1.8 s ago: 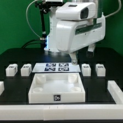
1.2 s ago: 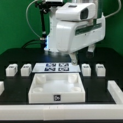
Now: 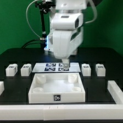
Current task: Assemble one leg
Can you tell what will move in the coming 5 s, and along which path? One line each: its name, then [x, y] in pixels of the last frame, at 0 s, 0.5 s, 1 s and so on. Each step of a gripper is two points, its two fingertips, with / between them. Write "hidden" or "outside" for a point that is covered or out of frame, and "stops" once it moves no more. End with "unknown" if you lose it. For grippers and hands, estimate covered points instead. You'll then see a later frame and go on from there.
white square tabletop: [57, 88] [57, 88] [58, 89] [60, 90] [66, 91] [82, 93] [88, 95] stops
gripper: [67, 68]/[72, 61] [60, 79]/[58, 72] [58, 82]/[57, 76] [58, 79]/[57, 79] [63, 80]/[63, 79] [85, 84]/[85, 83] [85, 86]/[84, 83] [85, 89]/[83, 80] [84, 86]/[83, 77] [93, 66]/[102, 61] [94, 62]/[110, 59]

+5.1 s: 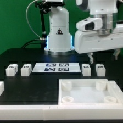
white table leg with tags: [101, 70] [101, 70] [101, 70] [101, 70] [101, 70] [102, 70] [102, 69] [100, 57] [100, 49] [103, 54] [108, 59]
gripper: [95, 63]/[112, 60] [98, 64]/[116, 62] [96, 64]/[113, 64] [94, 66]/[111, 67] [96, 69]/[113, 70] [96, 70]/[112, 71] [100, 71]/[107, 71] [96, 56]/[104, 56] [98, 51]/[107, 50] [99, 48]/[109, 48] [106, 48]/[117, 47]

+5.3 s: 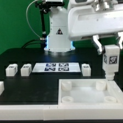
white table leg with tags: [111, 62] [112, 77] [114, 83] [113, 84] [111, 86] [111, 88] stops
gripper: [105, 55]/[116, 53] [104, 72]/[116, 71] [108, 75]/[119, 73] [107, 75]/[118, 74] [105, 79]/[116, 77] [101, 81]/[122, 78] [99, 81]/[122, 78] [98, 81]/[122, 77] [99, 82]/[122, 78] [106, 83]/[119, 82] [106, 83]/[117, 85]

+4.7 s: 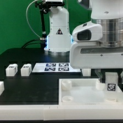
gripper: [106, 83]/[118, 83] [104, 83]/[113, 86] [108, 82]/[113, 86] [104, 82]/outside [102, 86]/outside [107, 85]/[119, 86] [108, 85]/[113, 88] [107, 85]/[113, 89] [102, 84]/outside [99, 87]/outside [105, 86]/[117, 85]

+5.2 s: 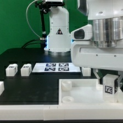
gripper: [105, 85]/[116, 86] [109, 83]/[112, 88] [109, 82]/[118, 88] [102, 83]/outside [100, 87]/outside [106, 85]/[118, 86] [110, 84]/[113, 89] [109, 82]/[114, 91] [104, 84]/outside [100, 86]/outside [104, 86]/[119, 86]

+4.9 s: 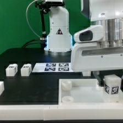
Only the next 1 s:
white square tabletop: [88, 95] [85, 94] [76, 89]
white table leg with tags: [112, 90] [106, 90] [92, 89]
gripper: [102, 87]/[122, 85] [102, 86]/[114, 87] [90, 84]/[99, 88]

